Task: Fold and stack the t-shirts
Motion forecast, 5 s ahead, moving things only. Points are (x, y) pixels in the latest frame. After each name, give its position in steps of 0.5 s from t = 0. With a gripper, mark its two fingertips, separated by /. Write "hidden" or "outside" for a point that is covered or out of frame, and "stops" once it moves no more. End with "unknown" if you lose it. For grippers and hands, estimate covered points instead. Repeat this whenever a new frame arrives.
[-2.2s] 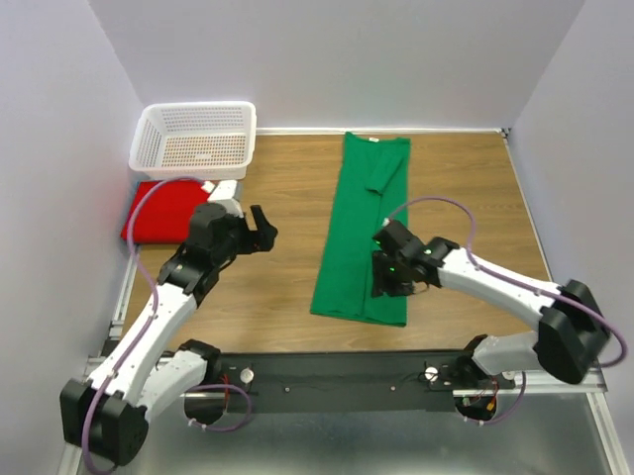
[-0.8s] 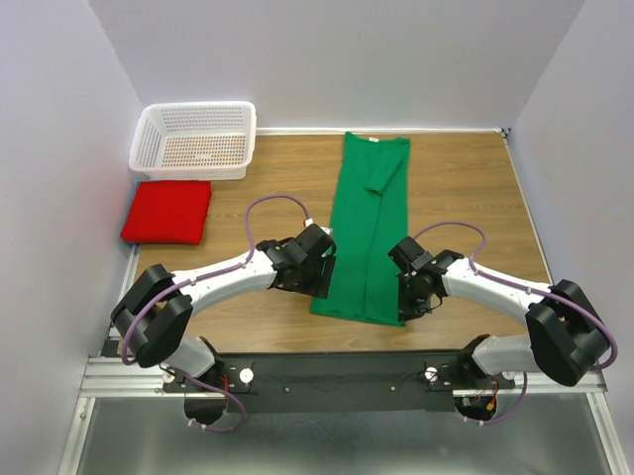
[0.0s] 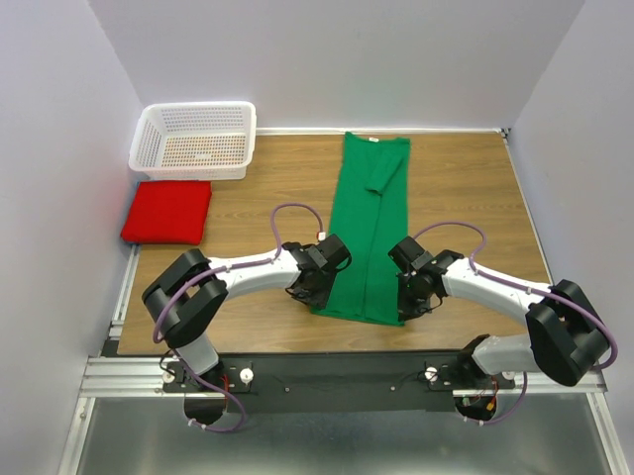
green t-shirt: (365, 231) (362, 240) (360, 246) (361, 225) (361, 215) stops
robot's left gripper: (309, 303)/(320, 307) (319, 307)/(319, 307) (322, 331)/(322, 331) (332, 253)/(332, 253) (327, 211)/(327, 211) (323, 207)/(323, 207) (314, 207)/(329, 209) (336, 222)/(345, 224) (341, 256)/(348, 258) (341, 260)/(348, 262) (331, 238)/(342, 238)
robot's right gripper: (401, 318)/(401, 318) (401, 319)/(401, 319) (397, 326)/(397, 326) (401, 254)/(401, 254) (411, 220)/(411, 220) (405, 212)/(405, 212) (398, 214)/(405, 214) (374, 218)/(377, 218) (362, 227)/(365, 227) (362, 179)/(365, 179) (371, 204)/(379, 206)

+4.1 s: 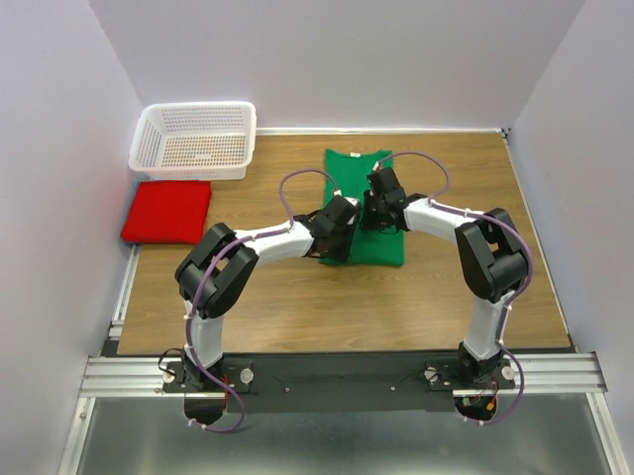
robot's left gripper: (341, 257)/(348, 259) (340, 260)/(348, 262) (330, 236)/(340, 236) (321, 259)/(326, 257) (316, 249)/(322, 247) (307, 240)/(314, 238) (322, 205)/(330, 204) (332, 211)/(338, 209) (332, 181)/(338, 179) (327, 195)/(333, 193) (308, 180)/(322, 178)
robot's right gripper: (362, 225)/(364, 225) (365, 174)/(368, 174) (370, 217)/(376, 219) (383, 256)/(385, 262) (370, 237)/(372, 243) (350, 254)/(353, 261) (376, 191)/(379, 197) (385, 201)/(388, 208) (388, 176)/(391, 183) (388, 186)/(392, 193) (401, 179)/(409, 185)

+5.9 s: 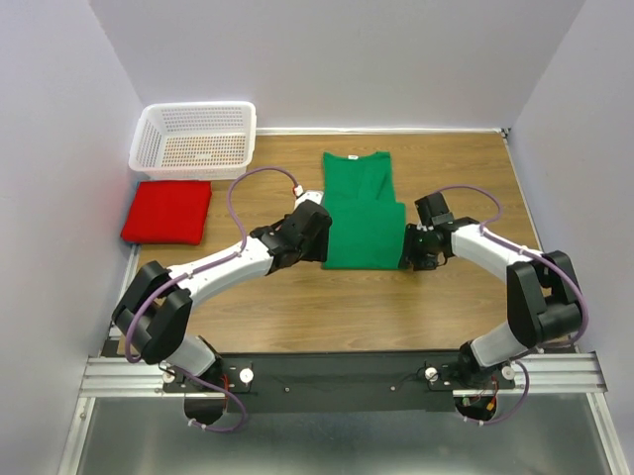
green t-shirt: (363, 213) (363, 213) (363, 213) (363, 213) (363, 214) (362, 222) (362, 236) (361, 251) (362, 239) (360, 229) (360, 227)
robot's left gripper: (304, 248)/(324, 251) (307, 247)/(326, 249) (314, 254)/(333, 257) (320, 263)/(332, 265) (324, 266)/(331, 267) (322, 282)/(322, 282) (317, 335)/(317, 335) (322, 269)/(322, 269) (324, 218)/(324, 218) (321, 205)/(321, 205) (306, 198)/(321, 199)
robot's right gripper: (400, 265)/(413, 268) (397, 263)/(408, 264) (403, 264)/(403, 264) (402, 264)/(402, 264) (402, 264)/(402, 264) (397, 283)/(397, 283) (400, 334)/(400, 334) (403, 269)/(403, 269) (405, 221)/(405, 221) (394, 211)/(394, 211) (394, 190)/(405, 192)

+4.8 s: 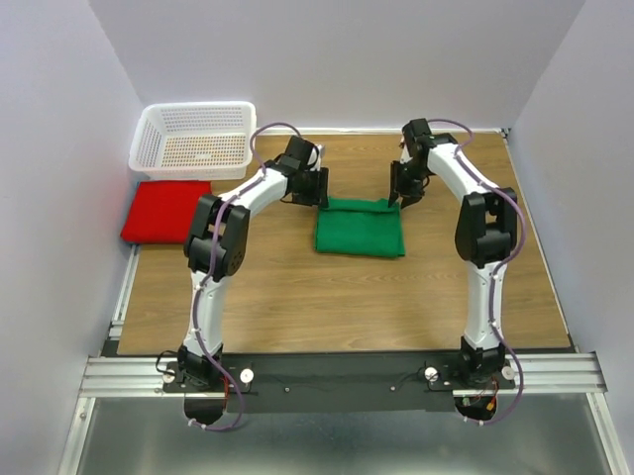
robot's left gripper: (313, 204)/(327, 205) (315, 183)/(322, 183) (340, 194)/(343, 193) (333, 196)/(336, 195) (345, 197)/(349, 197) (333, 250)/(335, 249) (310, 218)/(315, 216) (248, 192)/(273, 187) (214, 199)/(241, 192) (217, 208)/(243, 202) (232, 215)/(257, 210)
robot's right gripper: (389, 206)/(400, 207) (381, 190)/(390, 192) (373, 193)/(378, 197) (380, 190)/(383, 196) (364, 207)/(367, 215) (374, 232)/(376, 241) (343, 226)/(346, 233) (337, 240)/(340, 249) (314, 222)/(327, 223) (315, 250)/(329, 245) (325, 247)/(325, 247)

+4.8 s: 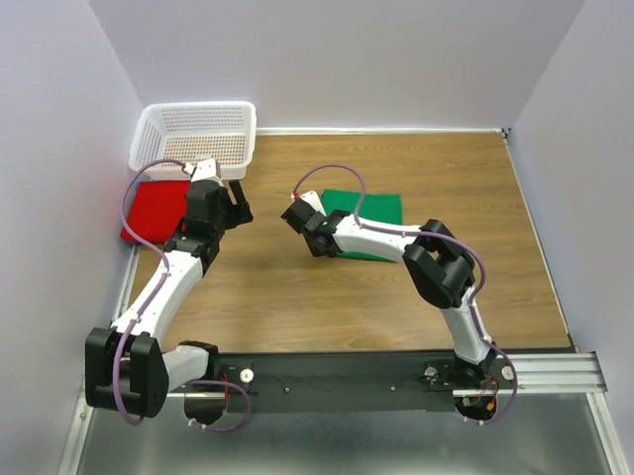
green t-shirt: (362, 226) (358, 229) (356, 231) (356, 231) (345, 230) (297, 224) (250, 218) (208, 212) (179, 204) (170, 204) (169, 208)
robot's left gripper: (221, 210)/(247, 204) (256, 221)/(278, 214) (296, 236)/(313, 223) (316, 239)/(329, 227) (323, 228)/(323, 228) (295, 218)/(295, 218) (228, 211)/(228, 211) (184, 198)/(184, 198) (147, 181)/(147, 181) (143, 190)/(143, 190) (132, 201)/(134, 201)
robot's right gripper: (322, 248)/(326, 247) (322, 246)/(322, 246) (322, 245)/(322, 245) (321, 246)/(321, 246) (311, 250)/(323, 245) (346, 251)/(375, 243) (364, 262)/(395, 255) stops

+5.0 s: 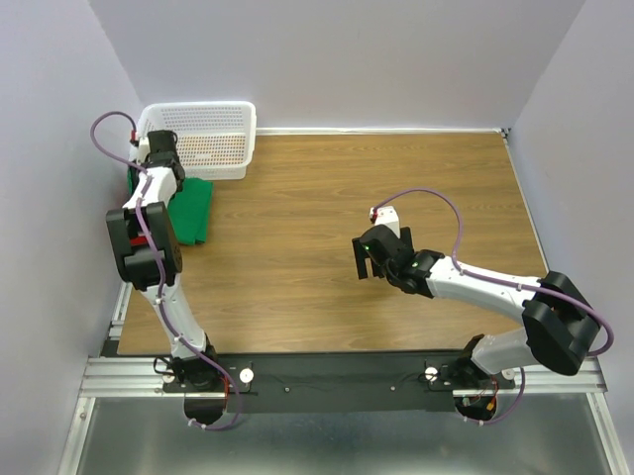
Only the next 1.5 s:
robot's left gripper: (132, 201)/(134, 201) (123, 211)/(138, 207) (118, 198)/(141, 188) (150, 169)/(188, 158)
robot's right gripper: (363, 262)/(394, 255) (363, 258)/(395, 252) (363, 237)/(396, 232) (410, 201)/(447, 207)

